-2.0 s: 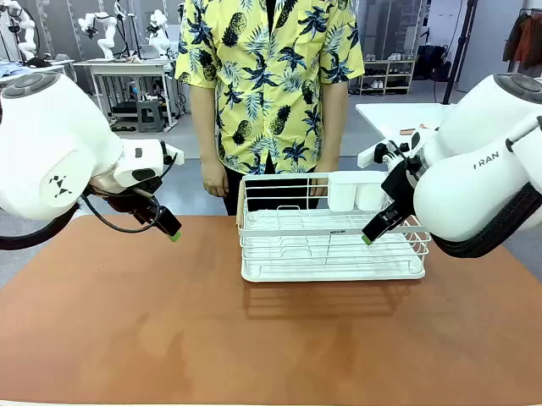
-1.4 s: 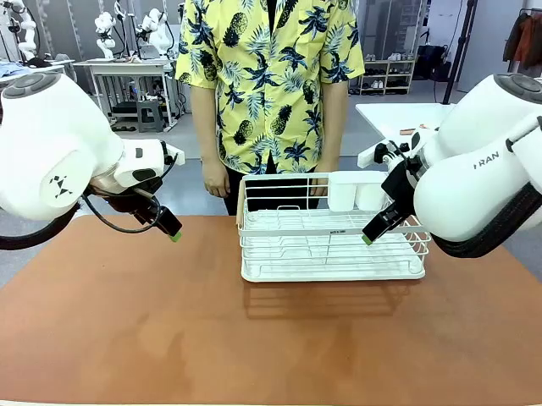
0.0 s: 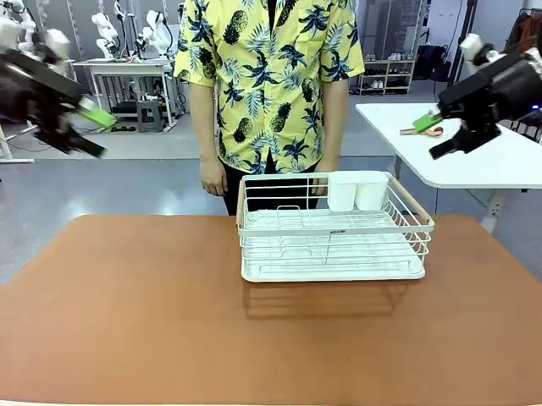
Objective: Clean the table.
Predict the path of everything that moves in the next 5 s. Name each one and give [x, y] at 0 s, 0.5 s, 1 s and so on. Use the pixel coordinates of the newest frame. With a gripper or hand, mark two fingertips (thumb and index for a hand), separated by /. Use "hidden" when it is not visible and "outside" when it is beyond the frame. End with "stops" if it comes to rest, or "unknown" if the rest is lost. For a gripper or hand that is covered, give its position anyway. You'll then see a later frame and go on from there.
pink-handled lint roller: [424, 129] [424, 129] [424, 129] [424, 129] [424, 129] [424, 129] [424, 129] [424, 129] [425, 108] [351, 105] [337, 108]
hand on the left: [225, 190]/[222, 195] [224, 189]/[220, 195] [223, 189]/[219, 195] [221, 188]/[217, 194] [223, 197]/[216, 202] [253, 204]/[246, 209] [295, 184]/[287, 189] [315, 178]/[307, 183] [299, 178]/[292, 184] [305, 137]/[298, 146] [288, 135]/[282, 145]
hand on the right: [313, 190]/[316, 196] [312, 190]/[315, 196] [311, 190]/[314, 196] [309, 189]/[313, 195] [318, 175]/[322, 182] [341, 149]/[349, 154] [392, 124]/[406, 121] [414, 130]/[424, 129] [418, 113]/[421, 115] [359, 103]/[364, 110] [342, 105]/[344, 113]
robot's left gripper: [95, 117]/[92, 148] outside outside outside stops
robot's right gripper: [435, 156]/[421, 129] [532, 156]/[524, 117] outside stops

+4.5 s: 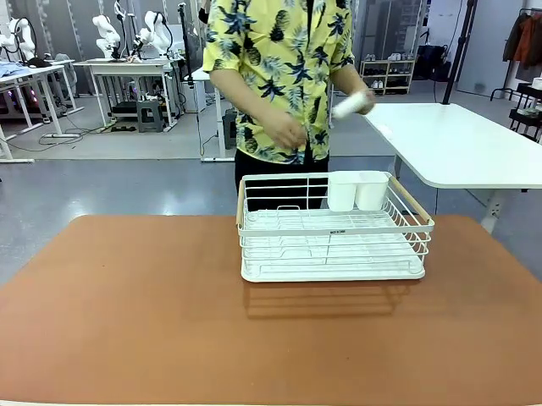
pink-handled lint roller: [351, 105] [337, 108] [322, 110] [330, 118] [402, 139] [418, 148] [414, 148] [406, 147] [401, 146] [406, 148] [409, 149]
hand on the left: [305, 137]/[298, 146] [288, 135]/[282, 145] [272, 133]/[265, 145] [255, 148]/[249, 158] [242, 196]/[238, 203] [239, 197]/[235, 204] [239, 198]/[234, 205] [233, 199]/[229, 206] [224, 200]/[220, 207] stops
hand on the right: [359, 103]/[364, 110] [342, 105]/[344, 113] [324, 107]/[323, 116] [333, 114]/[328, 124] [412, 131]/[401, 144] [426, 137]/[415, 152] [422, 136]/[410, 152] [415, 135]/[402, 151] [410, 134]/[398, 150] [414, 135]/[401, 152] [416, 137]/[404, 155]
robot's right gripper: outside outside outside outside outside outside outside [540, 142]/[519, 94] [469, 151]/[449, 105] [445, 161]/[430, 114] [434, 156]/[426, 127]

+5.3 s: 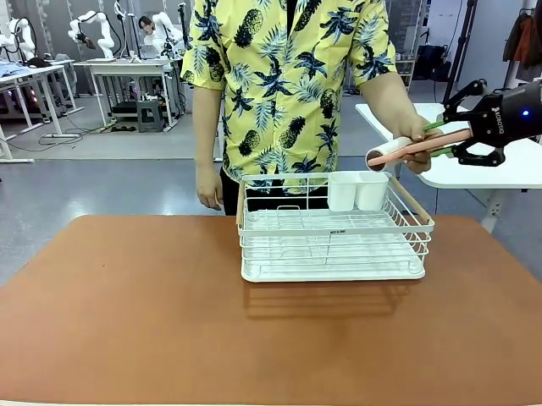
white wire dish rack: [334, 228] [334, 228] [334, 228] [334, 228] [334, 228] [334, 228] [330, 223] [313, 200] [297, 180] [287, 169] [280, 162]
pink-handled lint roller: [409, 150] [410, 149] [410, 149] [410, 149] [411, 150] [411, 150] [411, 150] [411, 150] [411, 151] [415, 157] [411, 170]
hand on the left: [222, 202]/[218, 210] [223, 202]/[219, 210] [223, 204]/[219, 211] [223, 205]/[219, 212] [224, 206]/[222, 213] [233, 215]/[231, 225] [239, 216]/[237, 230] [236, 190]/[233, 202] [232, 167]/[228, 179] [222, 158]/[218, 174] [217, 151]/[212, 169]
hand on the right: [418, 138]/[405, 156] [418, 137]/[406, 155] [393, 154]/[387, 168] [368, 170]/[367, 182] [348, 185]/[351, 195] [376, 198]/[381, 210] [395, 205]/[401, 218] [378, 187]/[385, 200] [363, 170]/[369, 183] [350, 157]/[358, 171] [342, 149]/[349, 165]
robot's right gripper: [430, 149]/[426, 134] [429, 148]/[426, 137] [429, 148]/[427, 138] [429, 149]/[427, 138] [429, 149]/[427, 138] [429, 149]/[427, 138] [429, 149]/[427, 138] [429, 149]/[427, 138] [429, 149]/[427, 138] [430, 148]/[427, 138] [443, 161]/[435, 155]

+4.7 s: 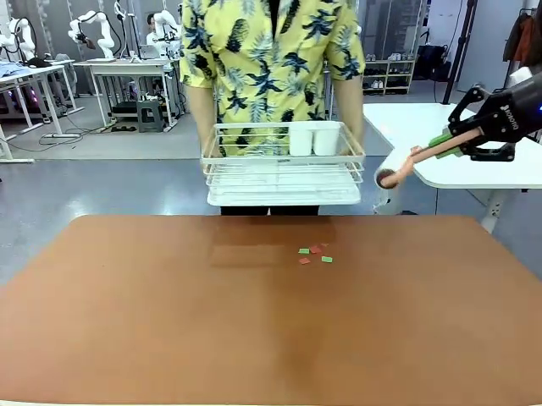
white wire dish rack: [283, 165] [278, 160] [273, 155] [268, 151] [264, 152] [266, 153] [264, 154] [262, 155] [263, 155] [266, 155] [268, 155]
pink-handled lint roller: [417, 160] [407, 176] [397, 193] [388, 209] [378, 235] [362, 242] [320, 244] [267, 244] [299, 241] [387, 235] [474, 228]
green paper scrap: [327, 260] [327, 260] [327, 260] [327, 260] [327, 260] [327, 260] hidden [233, 245] [286, 245] [375, 244] [464, 243]
small red paper scrap: [324, 244] [324, 244] [324, 244] [324, 244] [324, 244] [324, 244] hidden [241, 230] [289, 227] [367, 222] [446, 217]
hand on the left: [218, 154]/[213, 172] [216, 150]/[212, 167] [214, 145]/[210, 162] [212, 141]/[208, 157] [213, 142]/[207, 159] [212, 142]/[207, 159] [211, 142]/[206, 159] [210, 143]/[205, 160] [210, 143]/[205, 160] stops
hand on the right: [346, 151]/[353, 167] [340, 148]/[347, 164] [334, 144]/[340, 160] [328, 140]/[334, 157] [331, 145]/[336, 162] stops
robot's right gripper: [436, 154]/[431, 144] [420, 174]/[413, 170] [406, 194]/[399, 189] [403, 199]/[396, 195] [392, 229]/[386, 224] [387, 234]/[382, 229] [318, 240]/[313, 234] [258, 242]/[253, 236] [276, 230]/[271, 224] [452, 174]/[440, 171] [492, 211]/[479, 210]

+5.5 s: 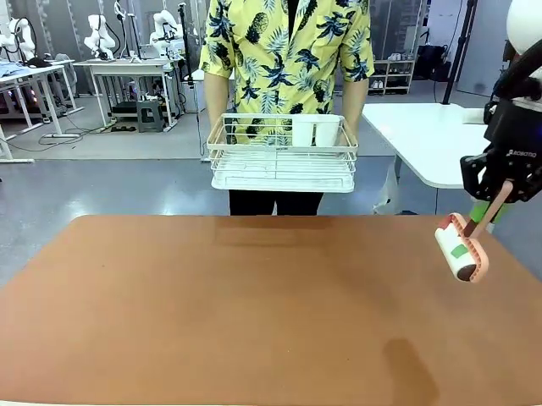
white wire dish rack: [283, 153] [285, 158] [279, 183] [283, 212] [276, 228] stops
pink-handled lint roller: [470, 238] [470, 235] [470, 235] [470, 235] [470, 235] [470, 235] [470, 235] [465, 230] [441, 206] [441, 202] [448, 218]
green paper scrap: hidden hidden hidden hidden hidden hidden hidden hidden hidden [450, 213] [455, 232]
green paper scrap: [459, 251] [459, 250] [459, 250] [459, 250] [459, 250] [459, 250] [459, 250] [454, 243] [432, 218] hidden [422, 225]
red paper scrap: hidden hidden hidden hidden hidden hidden hidden hidden hidden [434, 218] [434, 231]
red paper scrap: hidden hidden hidden hidden hidden hidden hidden hidden hidden [451, 205] [459, 224]
small red paper scrap: [445, 223] [445, 222] [445, 222] [445, 222] [445, 222] [445, 222] [445, 222] [443, 217] [436, 196] hidden hidden
hand on the left: [225, 140]/[220, 157] [228, 145]/[223, 162] [209, 168]/[204, 184] [202, 199]/[196, 216] [191, 205]/[185, 220] [186, 200]/[181, 210] [231, 193]/[227, 199] [239, 195]/[234, 202] [228, 194]/[224, 201] [207, 194]/[202, 200] [209, 192]/[204, 199]
hand on the right: [344, 141]/[349, 157] [348, 146]/[353, 162] [349, 166]/[357, 180] [359, 191]/[367, 207] [357, 202]/[364, 216] [362, 202]/[369, 212] [354, 197]/[358, 204] [355, 201]/[361, 209] [331, 191]/[335, 199] [302, 187]/[306, 195] [301, 187]/[305, 195]
robot's right gripper: [489, 221]/[477, 220] [489, 218]/[477, 217] [489, 218]/[477, 217] [489, 218]/[477, 217] [489, 218]/[477, 217] [489, 218]/[477, 217] [489, 218]/[477, 217] [489, 218]/[477, 217] [454, 190]/[443, 186] [450, 183]/[445, 178] [452, 203]/[453, 197]

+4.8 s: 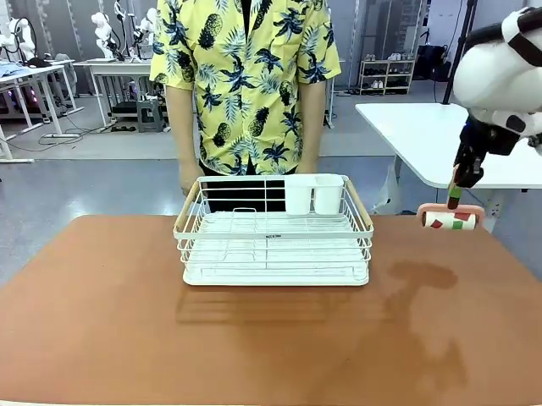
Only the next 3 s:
pink-handled lint roller: [451, 211] [444, 228] [440, 243] [440, 246] [438, 259] stops
green paper scrap: [457, 225] [450, 243] [445, 258] stops
green paper scrap: [424, 219] [418, 235] [413, 249] stops
red paper scrap: [436, 224] [430, 242] [424, 256] stops
red paper scrap: [462, 217] [455, 234] [449, 250] stops
hand on the left: [203, 192]/[198, 199] [217, 193]/[213, 200] [229, 194]/[224, 200] [228, 194]/[224, 200] [226, 194]/[222, 200] [223, 195]/[220, 203] [221, 197]/[218, 205]
hand on the right: [297, 186]/[301, 195] [308, 187]/[311, 196] [316, 189]/[320, 197] [317, 189]/[321, 197] [316, 189]/[319, 197] [312, 188]/[315, 196] [308, 187]/[312, 195]
robot's right gripper: [454, 195]/[453, 190] [450, 215]/[451, 209] [450, 227]/[448, 203] [453, 230]/[450, 204] [479, 241]/[469, 212] [494, 236]/[480, 205] [491, 236]/[477, 205]

